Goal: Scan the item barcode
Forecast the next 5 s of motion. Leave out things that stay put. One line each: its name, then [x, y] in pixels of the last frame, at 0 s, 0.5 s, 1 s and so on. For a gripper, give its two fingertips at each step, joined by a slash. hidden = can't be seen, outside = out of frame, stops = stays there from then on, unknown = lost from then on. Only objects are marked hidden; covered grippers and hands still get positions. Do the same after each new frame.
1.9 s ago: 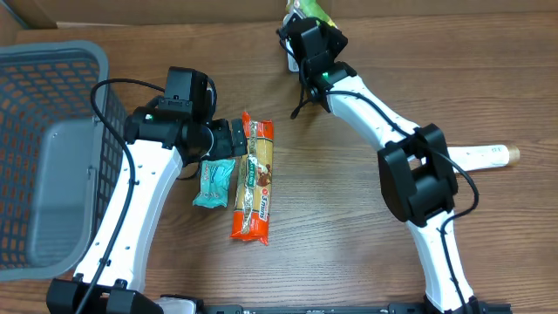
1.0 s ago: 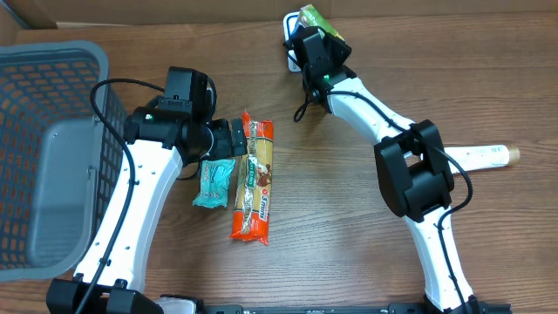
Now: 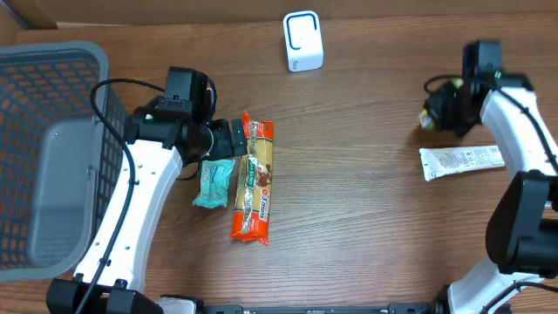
green snack packet: [441, 106] [445, 129] stops
orange spaghetti pack: [254, 179] [254, 179] [254, 179] [254, 179] [254, 179] [260, 178] [267, 176] [275, 174] [281, 172] [287, 170] [294, 170]
robot's left gripper: [202, 153]/[244, 143] [201, 153]/[244, 143] [202, 153]/[244, 143] [201, 153]/[244, 143] [196, 170]/[240, 170] [190, 153]/[235, 153] [137, 104]/[192, 99] stops
robot's right gripper: [431, 119]/[432, 120] [421, 130]/[438, 148] [320, 122]/[353, 134] [265, 154]/[299, 160] [259, 166]/[293, 170] [259, 165]/[292, 168] [237, 194]/[270, 188] [274, 194]/[302, 186] [271, 194]/[301, 168] [277, 193]/[297, 173] [298, 180]/[299, 178]

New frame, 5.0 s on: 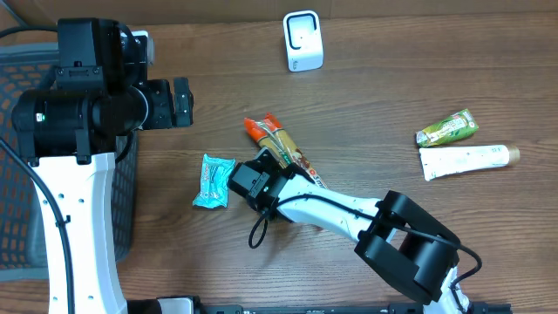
orange spaghetti pack: [294, 170] [319, 143] [321, 173] [321, 173] [324, 172] [325, 165] [315, 118] hidden hidden hidden hidden
robot's right gripper: [298, 180]/[299, 178] [320, 147]/[321, 147] [328, 169]/[351, 173] [313, 198]/[336, 186] [314, 204]/[318, 202] [330, 192]/[333, 192] [319, 157]/[320, 155] [315, 148]/[316, 147] [336, 78]/[341, 77] [345, 50]/[349, 47] [351, 45]/[354, 42]

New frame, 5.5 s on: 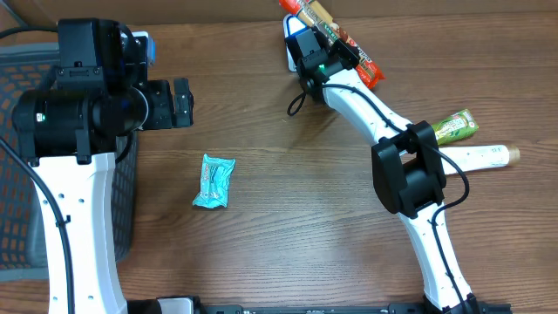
green snack packet: [447, 128] [447, 128] [447, 128] [447, 128] [449, 132] [453, 139] stops
orange spaghetti pack: [334, 36] [337, 38] [318, 74] [449, 42] [458, 89] [458, 108] stops
robot's right gripper: [353, 55]/[355, 52] [354, 53]/[356, 50] [341, 88]/[344, 85] [442, 57]/[446, 60] [428, 116]/[431, 119] [429, 117]/[443, 134] [456, 92]/[485, 121] [422, 113]/[465, 132] [272, 125]/[306, 123] [214, 173]/[243, 163] [208, 173]/[233, 164]

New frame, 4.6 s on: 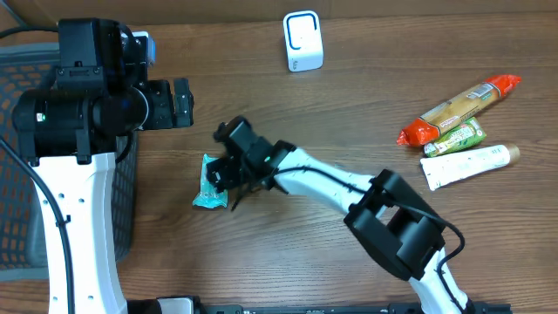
teal packet: [214, 181] [226, 180] [263, 173] [284, 169] [293, 173] [305, 179] [309, 180] [310, 179] [298, 176] [291, 175] [291, 171]
robot's right gripper: [207, 176]/[235, 164] [216, 172]/[239, 164] [272, 156]/[300, 149] [261, 149]/[291, 148] [281, 156]/[304, 159] [300, 168]/[323, 165] [298, 171]/[317, 170] [311, 172]/[312, 172] [271, 151]/[271, 151] [268, 186]/[283, 180] [271, 194]/[288, 180]

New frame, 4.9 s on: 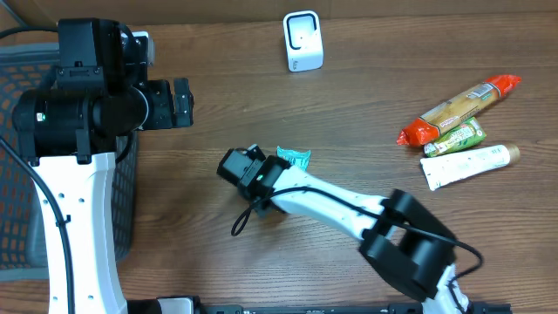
teal packet: [291, 174] [291, 163] [293, 160] [281, 162] [257, 168] [275, 188] [281, 190] [282, 190] [273, 196] [270, 198] [297, 153]
robot's right gripper: [266, 194]/[283, 181] [275, 185]/[290, 171] [281, 173]/[293, 160] [285, 169]/[285, 168] [253, 171]/[254, 170] [272, 190]/[273, 190] [303, 174]/[316, 174] [283, 169]/[313, 161] [267, 193]/[284, 185] [273, 190]/[273, 190] [294, 162]/[294, 162]

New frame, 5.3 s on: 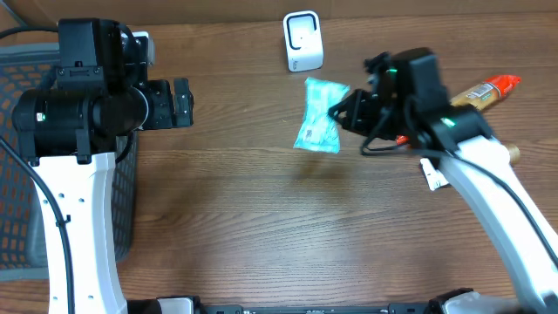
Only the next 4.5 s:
teal packet: [321, 115] [342, 104] [351, 145] [353, 162] [353, 162] [352, 163] [342, 153] [329, 142] [321, 95] [317, 66]
robot's right gripper: [335, 113]/[335, 113] [362, 101]/[362, 101] [350, 69]/[350, 69] [341, 134]/[369, 130] [338, 157]/[364, 147] [342, 166]/[365, 151] [341, 165]/[360, 152] [333, 148]/[334, 147] [315, 82]/[316, 83] [292, 46]/[293, 46]

